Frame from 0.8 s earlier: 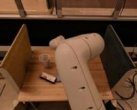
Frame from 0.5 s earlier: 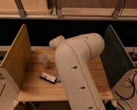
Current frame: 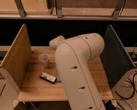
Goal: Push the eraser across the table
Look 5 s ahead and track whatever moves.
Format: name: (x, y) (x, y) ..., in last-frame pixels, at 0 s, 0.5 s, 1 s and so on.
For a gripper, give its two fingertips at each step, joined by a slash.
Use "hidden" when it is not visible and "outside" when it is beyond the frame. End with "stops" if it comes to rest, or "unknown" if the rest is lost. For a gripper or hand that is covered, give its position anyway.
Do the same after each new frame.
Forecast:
black eraser with white and red label: (48, 78) (48, 78) (48, 78) (48, 78) (48, 78) (48, 78) (48, 78) (48, 78) (48, 78) (48, 78) (46, 81)
robot's right gripper: (59, 70)/(70, 63) (59, 70)/(70, 63) (59, 70)/(70, 63) (58, 68)/(67, 60) (53, 67)/(62, 56) (55, 64)/(59, 59) (54, 65)/(55, 65) (54, 67)/(54, 66) (51, 71)/(52, 71) (50, 74)/(50, 73) (48, 76)/(48, 75)

